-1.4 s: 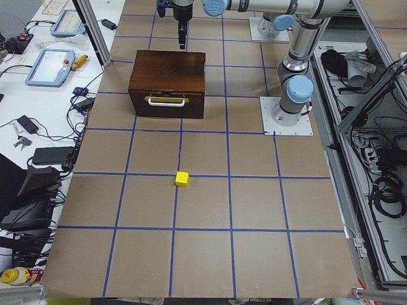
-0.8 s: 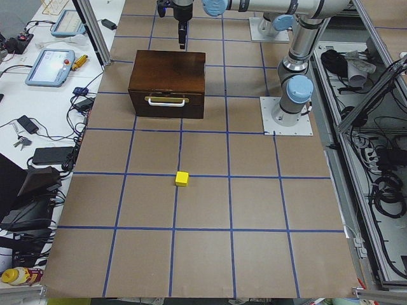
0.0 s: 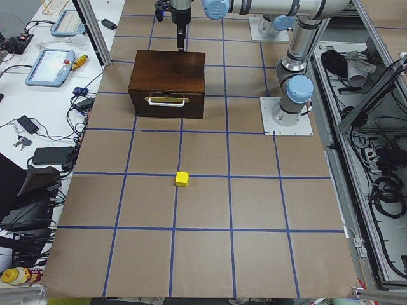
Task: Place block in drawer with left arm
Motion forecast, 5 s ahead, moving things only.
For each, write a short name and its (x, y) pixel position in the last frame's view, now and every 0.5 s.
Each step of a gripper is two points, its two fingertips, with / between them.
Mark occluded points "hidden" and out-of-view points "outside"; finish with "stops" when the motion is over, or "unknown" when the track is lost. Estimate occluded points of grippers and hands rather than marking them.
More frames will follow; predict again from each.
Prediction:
wooden drawer with white handle: (167, 88) (167, 88) (167, 88) (167, 88) (167, 88) (167, 88) (167, 88) (167, 88) (167, 89) (167, 91) (167, 98)
robot's left gripper: (182, 53)/(182, 39) (180, 67)/(179, 53) (181, 96)/(179, 79) (181, 119)/(179, 101) (173, 125)/(174, 106) (169, 124)/(171, 105) (166, 121)/(168, 103) (165, 121)/(167, 103) (164, 123)/(166, 106) (164, 125)/(165, 108) (164, 132)/(166, 115)

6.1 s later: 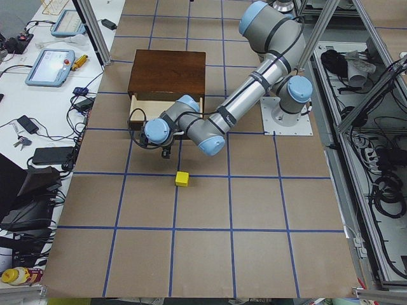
robot's left gripper: (169, 151)/(171, 133) (169, 153)/(171, 134) (171, 145)/(173, 125) (184, 121)/(186, 101) (200, 102)/(200, 82) (200, 82)/(198, 65) (194, 63)/(192, 48) (193, 59)/(191, 46) (190, 58)/(190, 45) (190, 57)/(190, 44) (188, 64)/(188, 50)

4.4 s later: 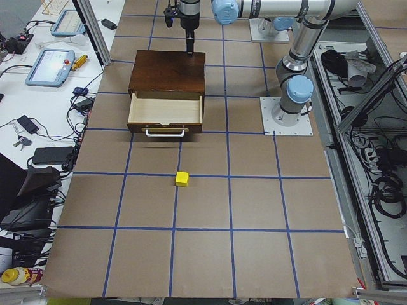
robot's left gripper: (190, 57)/(190, 44) (189, 60)/(189, 46) (187, 81)/(190, 66) (192, 108)/(198, 92) (192, 132)/(206, 117) (184, 148)/(205, 141) (178, 164)/(199, 163) (177, 171)/(196, 175) (176, 174)/(194, 179) (174, 176)/(192, 182) (175, 177)/(190, 181)

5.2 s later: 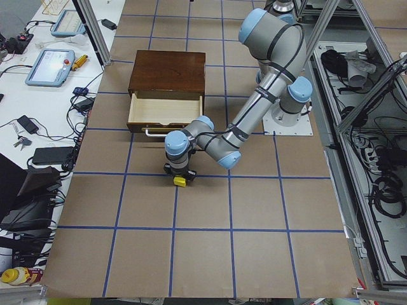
yellow block: (180, 179) (175, 171) (171, 148) (168, 123) (166, 107) (167, 111) stops
robot's left gripper: (177, 178)/(187, 181) (171, 171)/(182, 174) (167, 144)/(180, 145) (162, 114)/(174, 114) (161, 109)/(172, 108) (163, 113)/(174, 112) (157, 104)/(176, 103) (167, 87)/(186, 83) (183, 75)/(201, 66) (188, 65)/(200, 52) (194, 54)/(198, 40)

